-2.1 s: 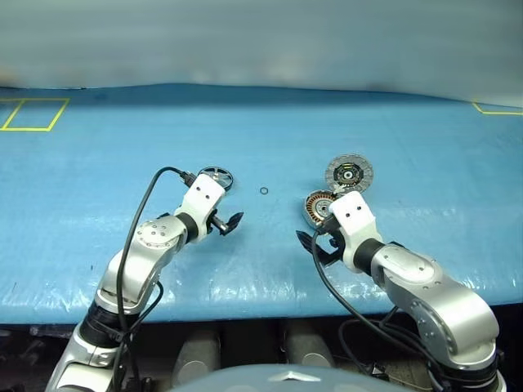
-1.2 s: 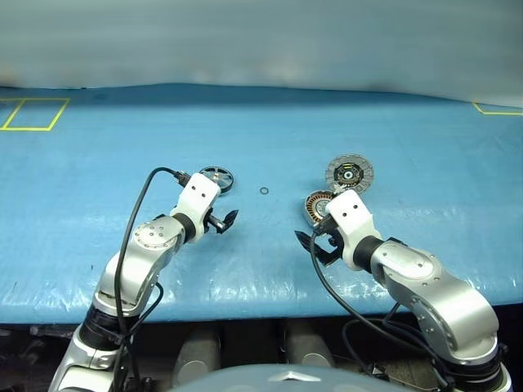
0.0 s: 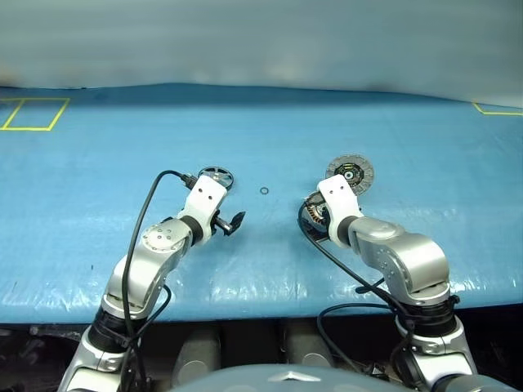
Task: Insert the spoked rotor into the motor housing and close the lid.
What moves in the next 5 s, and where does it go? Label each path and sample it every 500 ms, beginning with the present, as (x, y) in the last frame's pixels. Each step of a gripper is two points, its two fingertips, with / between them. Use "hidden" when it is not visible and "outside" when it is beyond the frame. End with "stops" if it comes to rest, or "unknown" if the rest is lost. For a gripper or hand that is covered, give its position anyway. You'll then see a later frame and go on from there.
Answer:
motor housing with hinged lid: (337, 193) (314, 195) (287, 199) (258, 203) (235, 213) (222, 222) (227, 223) stops
small black ring: (264, 190) (261, 191) (258, 191) hidden hidden (253, 191) hidden (259, 191) (259, 191) (259, 191) hidden
black spoked rotor: (216, 180) (213, 180) (209, 181) (204, 182) (202, 183) (205, 182) (209, 180) stops
left gripper: (245, 212)/(209, 191) (238, 207)/(200, 190) (229, 201)/(188, 189) (216, 197)/(173, 190) (210, 196)/(167, 190) (215, 194)/(173, 186) (221, 192)/(178, 184) (223, 194)/(180, 185) (230, 208)/(193, 195) (239, 226)/(203, 211) (244, 221)/(208, 206)
right gripper: (302, 219)/(335, 205) (283, 223)/(314, 208) (260, 228)/(288, 211) (236, 235)/(261, 215) (217, 251)/(239, 225) (209, 269)/(231, 235) (231, 250)/(253, 224) (273, 208)/(302, 193) (264, 203)/(287, 188) (254, 204)/(273, 188) (248, 206)/(265, 191)

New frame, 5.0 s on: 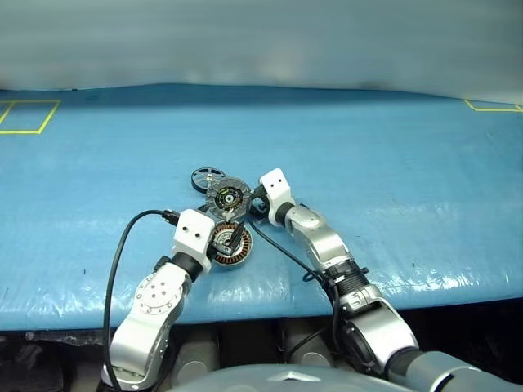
left gripper: (244, 221)/(208, 206) (244, 213)/(208, 197) (248, 212)/(212, 195) (251, 211)/(214, 194) (253, 210)/(216, 193) (254, 209)/(216, 192) (250, 207)/(213, 190) (247, 205)/(210, 189) (239, 214)/(202, 197) (232, 231)/(197, 212) (231, 250)/(199, 228)
right gripper: (248, 206)/(265, 191) (248, 200)/(258, 191) (257, 195)/(263, 190) (267, 191)/(273, 188) (274, 188)/(279, 184) (274, 188)/(279, 184) (282, 203)/(286, 200) (289, 219)/(294, 216) (273, 226)/(277, 223) (242, 234)/(245, 230) (223, 238)/(227, 234)

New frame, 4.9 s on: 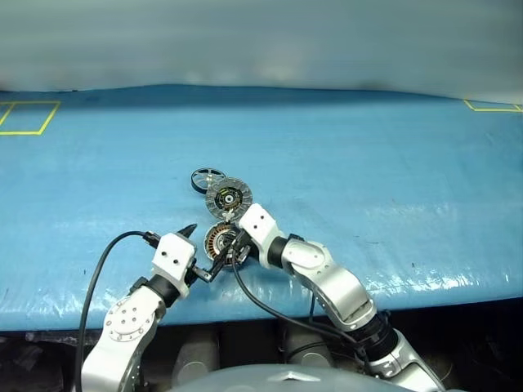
left gripper: (230, 244)/(197, 224) (235, 271)/(205, 244) (234, 268)/(203, 242) (232, 270)/(202, 245) (233, 269)/(202, 244) (233, 268)/(202, 243) (234, 267)/(203, 243) stops
right gripper: (224, 238)/(227, 234) (221, 237)/(225, 233) (221, 237)/(225, 233) (221, 241)/(224, 237) (222, 237)/(225, 233) (224, 233)/(227, 228) (226, 228)/(229, 223) (224, 236)/(227, 231) (224, 241)/(227, 236) stops

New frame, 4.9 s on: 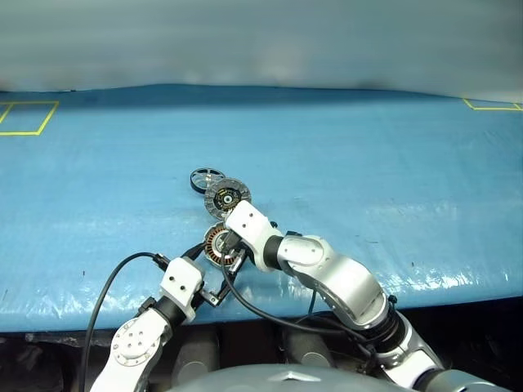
small black ring: hidden hidden (226, 240) (226, 240) (226, 240) (226, 240) (226, 241) (225, 242) (224, 241) (219, 238) (215, 235)
left gripper: (236, 269)/(207, 242) (237, 269)/(207, 243) (238, 269)/(207, 243) (241, 266)/(209, 243) (241, 268)/(209, 243) (242, 267)/(211, 243) (249, 260)/(216, 238) (251, 261)/(219, 241) (249, 263)/(216, 242) (235, 256)/(200, 236) (226, 254)/(191, 232)
right gripper: (224, 240)/(227, 235) (224, 240)/(228, 236) (225, 240)/(228, 236) (235, 231)/(239, 226) (228, 238)/(232, 233) (234, 237)/(237, 233) (239, 169)/(243, 163) (226, 163)/(230, 155) (216, 129)/(221, 119) (221, 149)/(228, 128) (227, 187)/(232, 155)

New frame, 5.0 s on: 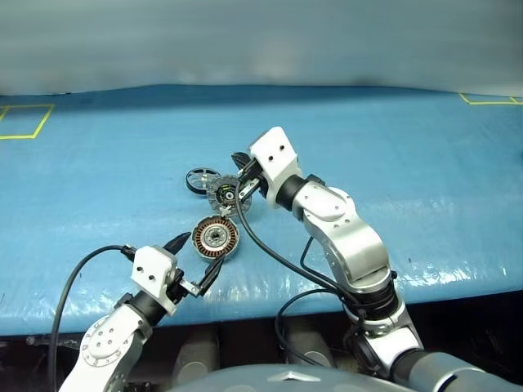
left gripper: (226, 254)/(191, 232) (214, 201)/(176, 188) (207, 159)/(169, 154) (223, 150)/(189, 136) (221, 154)/(201, 131) (210, 171)/(207, 140) (207, 180)/(212, 147) (209, 181)/(218, 151) (206, 178)/(220, 150) (207, 172)/(218, 151) (210, 173)/(216, 157)
right gripper: (227, 187)/(232, 155) (244, 202)/(245, 172) (258, 218)/(256, 190) (260, 220)/(261, 193) (260, 223)/(261, 195) (259, 228)/(258, 199) (261, 234)/(260, 207) (266, 240)/(266, 215) stops

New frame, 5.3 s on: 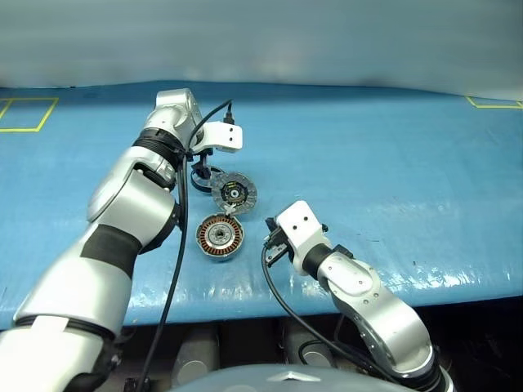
black spoked rotor: (208, 179) (208, 179) (208, 179) (208, 179) (211, 181) (213, 181) (209, 178) (213, 181) (208, 172) (195, 148) (184, 128)
left gripper: (210, 176)/(216, 162) (210, 177)/(215, 165) (208, 177)/(214, 167) (207, 177)/(212, 171) (209, 180)/(213, 175) (211, 181)/(215, 176) (208, 178)/(212, 173) (211, 181)/(215, 176) (206, 172)/(210, 167) (194, 150)/(197, 145) (183, 131)/(186, 125)
right gripper: (265, 243)/(266, 219) (267, 244)/(268, 220) (268, 245)/(270, 222) (270, 247)/(272, 223) (273, 249)/(276, 225) (276, 250)/(280, 227) (275, 247)/(279, 224) (275, 247)/(281, 224) (274, 241)/(281, 217) (264, 233)/(270, 209) (253, 229)/(258, 204)

